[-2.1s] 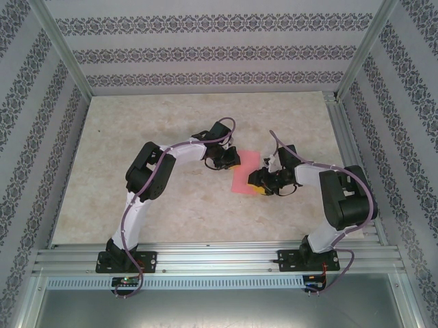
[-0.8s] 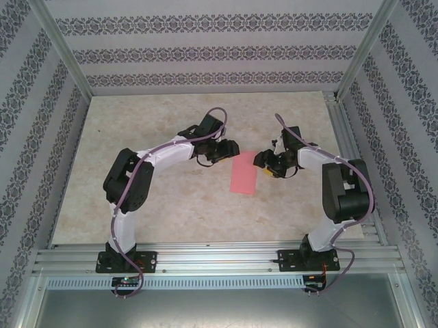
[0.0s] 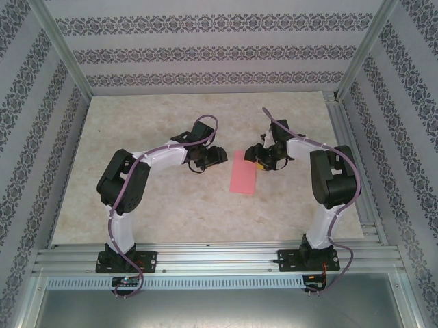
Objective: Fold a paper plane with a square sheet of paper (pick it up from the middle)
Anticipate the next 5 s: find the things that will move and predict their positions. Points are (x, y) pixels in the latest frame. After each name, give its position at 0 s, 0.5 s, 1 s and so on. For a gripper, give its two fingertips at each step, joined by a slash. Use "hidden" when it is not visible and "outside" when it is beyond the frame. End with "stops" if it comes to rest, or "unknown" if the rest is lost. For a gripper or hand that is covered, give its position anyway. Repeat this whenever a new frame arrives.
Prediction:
pink folded paper: (244, 172) (240, 169) (236, 164) (223, 163) (221, 166) stops
robot's left gripper: (213, 165)/(224, 161) (213, 164)/(223, 160) (204, 163)/(214, 158) (189, 159)/(199, 153) (189, 162)/(198, 156) (180, 163)/(189, 157) (172, 163)/(180, 156) stops
robot's right gripper: (245, 160)/(253, 166) (243, 160)/(246, 162) (241, 156)/(242, 157) (223, 152)/(223, 152) (232, 155)/(238, 159) (216, 167)/(237, 162) (213, 191)/(227, 174) (217, 194)/(228, 177) (220, 189)/(229, 176) (221, 179)/(229, 171) (217, 177)/(225, 171)

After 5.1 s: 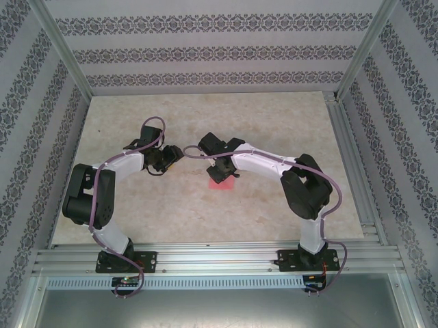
robot's left gripper: (174, 165)/(182, 157) (175, 165)/(183, 158) (188, 160)/(196, 154) (207, 160)/(214, 155) (210, 163)/(217, 157) (211, 168)/(217, 163) (212, 164)/(217, 160) (218, 165)/(220, 162) (218, 168)/(221, 165) (218, 168)/(221, 165) (212, 162)/(218, 157)
robot's right gripper: (217, 177)/(224, 172) (218, 175)/(220, 174) (219, 172)/(221, 172) (220, 172)/(222, 172) (221, 171)/(222, 171) (222, 171)/(223, 171) (223, 169)/(224, 169) (224, 168)/(225, 168) (224, 171)/(227, 172) stops

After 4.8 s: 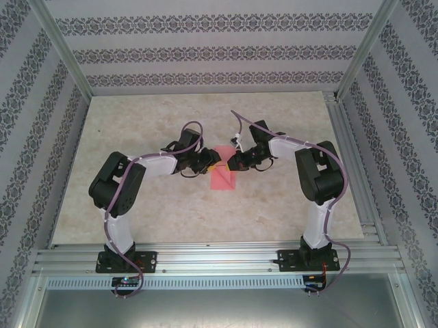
robot's left gripper: (215, 167)/(220, 162) (212, 162)/(217, 157) (215, 164)/(221, 159) (219, 164)/(224, 161) (220, 165)/(225, 162) (221, 166)/(226, 163) (222, 167)/(227, 164) (222, 169)/(226, 166) (226, 169)/(230, 167) stops

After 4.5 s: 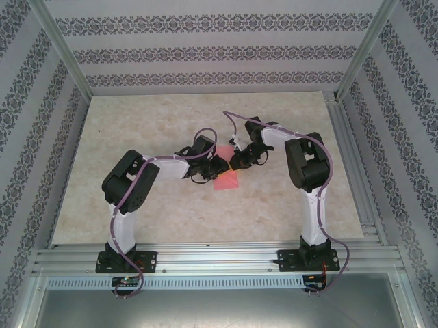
robot's left gripper: (224, 173)/(228, 170) (225, 172)/(229, 169) (229, 172)/(231, 170) (228, 176)/(229, 175) (232, 175)/(234, 173) (233, 175)/(234, 174) (233, 181)/(233, 181) (235, 181)/(237, 179) (238, 183)/(239, 182) (237, 184)/(239, 182) (232, 172)/(234, 171)

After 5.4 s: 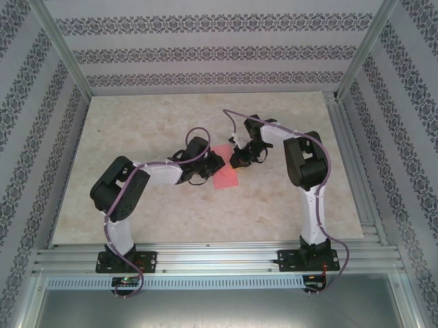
robot's left gripper: (222, 166)/(223, 164) (224, 168)/(225, 166) (223, 168)/(225, 166) (219, 162)/(222, 160) (217, 163)/(220, 161) (216, 155)/(219, 153) (215, 162)/(218, 159) (215, 162)/(218, 159) (215, 162)/(218, 159) (216, 162)/(219, 159) (225, 160)/(228, 158)
robot's right gripper: (231, 169)/(231, 169) (230, 169)/(231, 169) (230, 169)/(231, 169) (230, 169)/(230, 169) (230, 169)/(230, 169) (230, 169)/(230, 169) (229, 169)/(230, 169) (231, 162)/(237, 161) (226, 172)/(227, 172) (230, 173)/(232, 173) (230, 173)/(232, 173)

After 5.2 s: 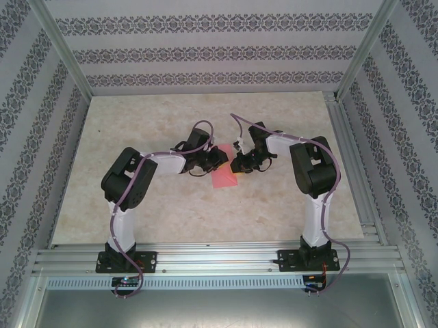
robot's left gripper: (226, 163)/(228, 161) (224, 168)/(226, 167) (224, 168)/(226, 167) (224, 168)/(226, 167) (224, 168)/(226, 167) (224, 168)/(226, 167) (225, 164)/(230, 160) (215, 156)/(221, 151) (212, 162)/(218, 157) stops
robot's right gripper: (230, 173)/(232, 173) (231, 173)/(232, 173) (228, 179)/(229, 179) (230, 180)/(232, 180) (234, 183)/(236, 184) (235, 184)/(237, 184) (236, 172)/(243, 173) (229, 168)/(237, 169) (229, 169)/(236, 170) (229, 169)/(233, 170) (231, 168)/(231, 168)

